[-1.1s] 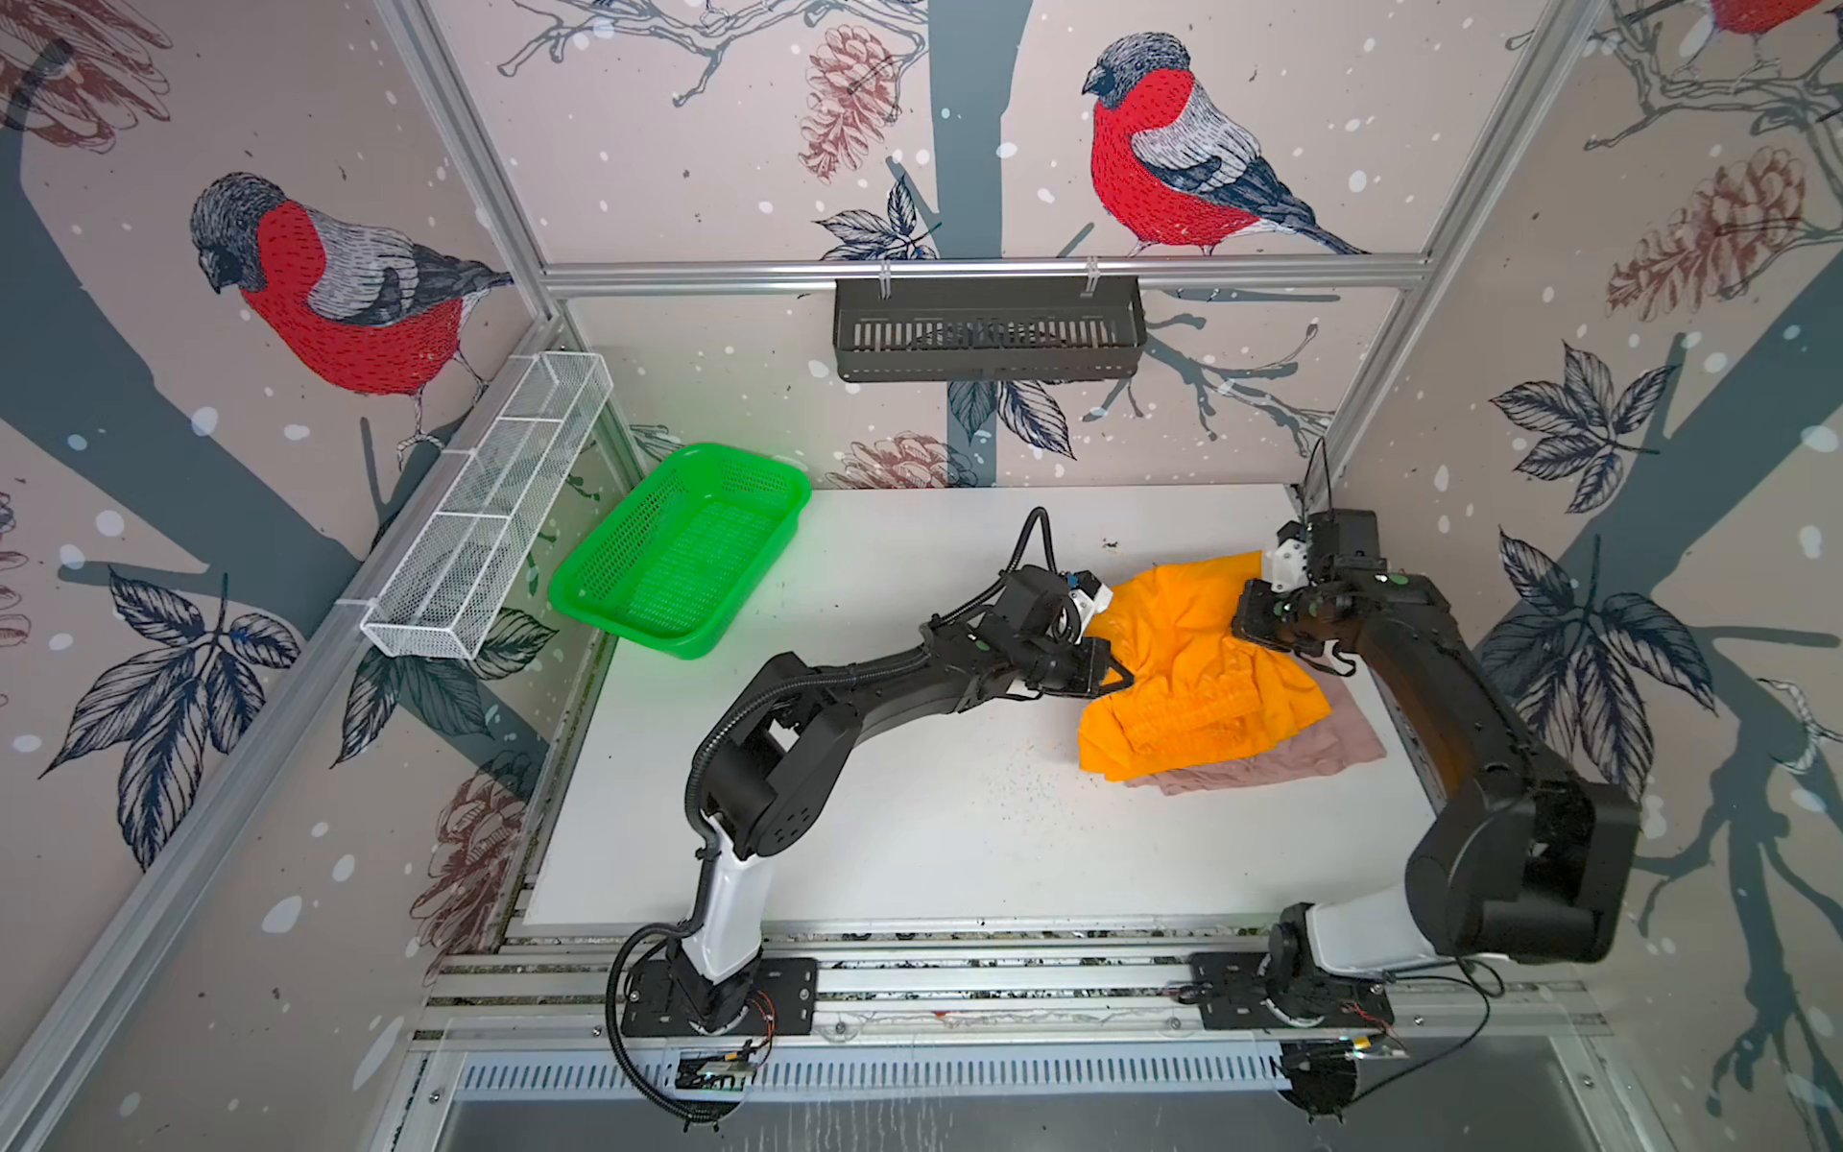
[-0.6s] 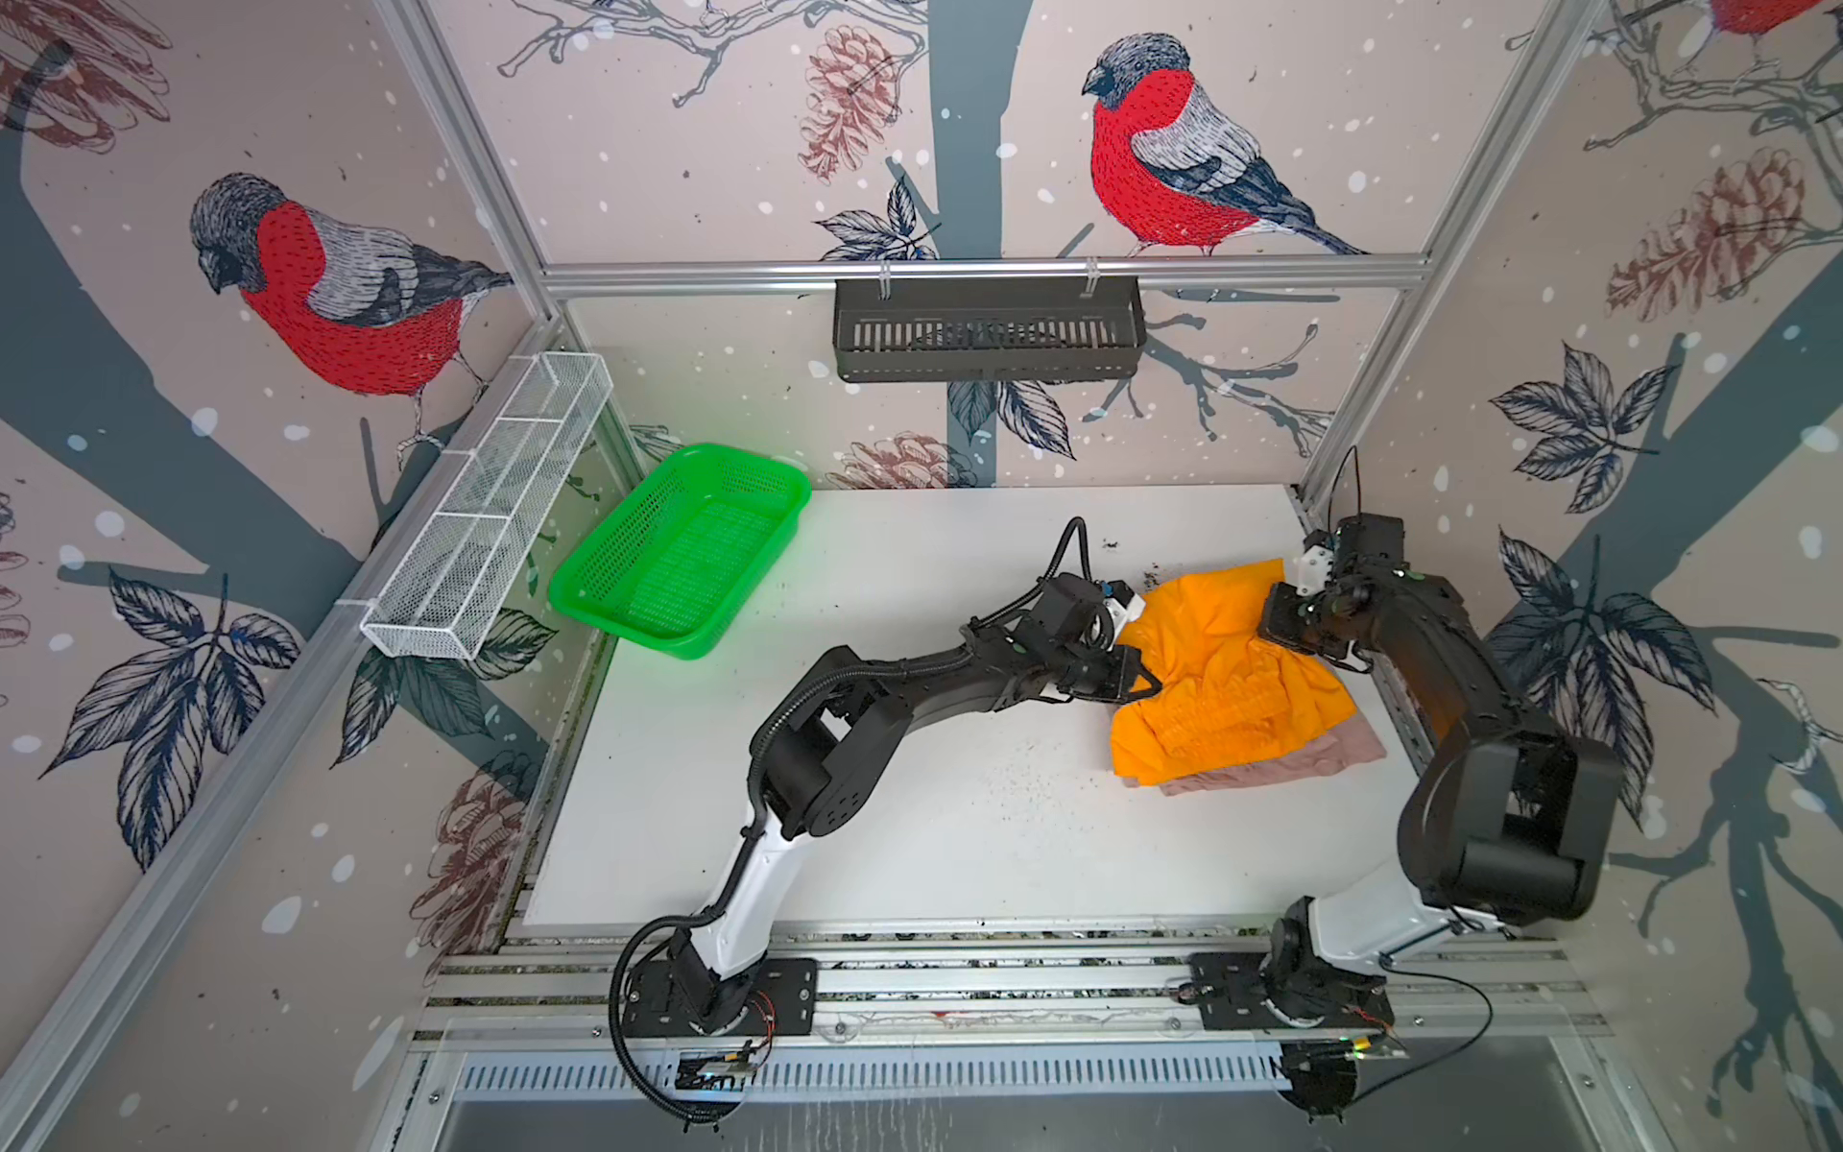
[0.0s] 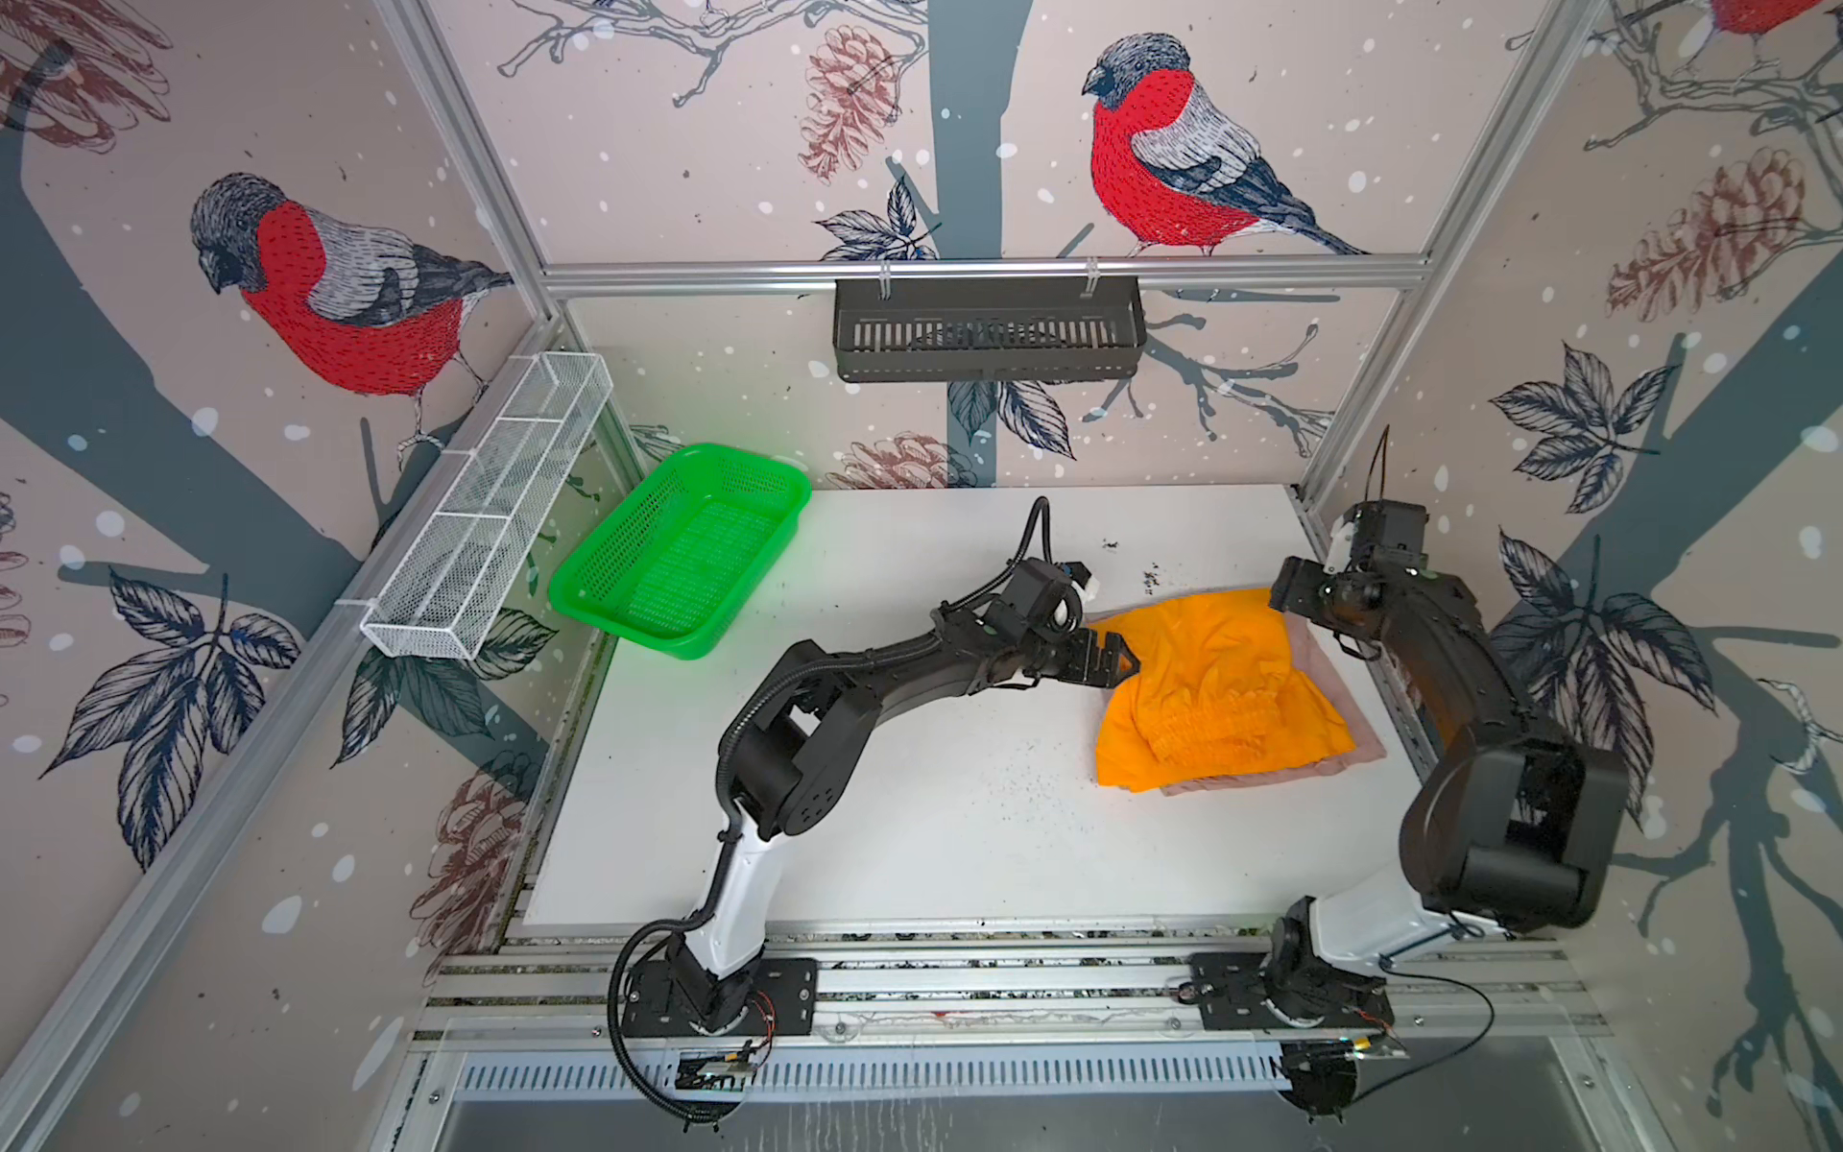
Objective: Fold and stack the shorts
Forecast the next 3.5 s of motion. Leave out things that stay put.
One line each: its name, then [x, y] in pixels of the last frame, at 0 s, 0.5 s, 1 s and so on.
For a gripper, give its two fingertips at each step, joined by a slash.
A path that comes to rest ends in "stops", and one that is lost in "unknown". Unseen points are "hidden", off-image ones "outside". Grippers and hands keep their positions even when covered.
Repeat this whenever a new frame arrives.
orange shorts: [1215, 691] [1212, 694] [1209, 668] [1209, 559] stops
dusty pink shorts: [1241, 700] [1232, 697] [1224, 674] [1221, 562] stops
robot's left gripper: [1083, 660]/[1137, 667] [943, 632]/[1002, 630] [855, 648]/[915, 636] [776, 660]/[839, 642] [700, 657]/[767, 629] [653, 701]/[724, 674] [675, 665]/[745, 646] [717, 646]/[786, 644]
robot's right gripper: [1273, 591]/[1327, 610] [1171, 656]/[1238, 664] [1166, 675]/[1229, 685] [1178, 565]/[1234, 571] [1199, 527]/[1266, 532] [1190, 631]/[1262, 636] [1217, 653]/[1292, 663] [1215, 637]/[1289, 647]

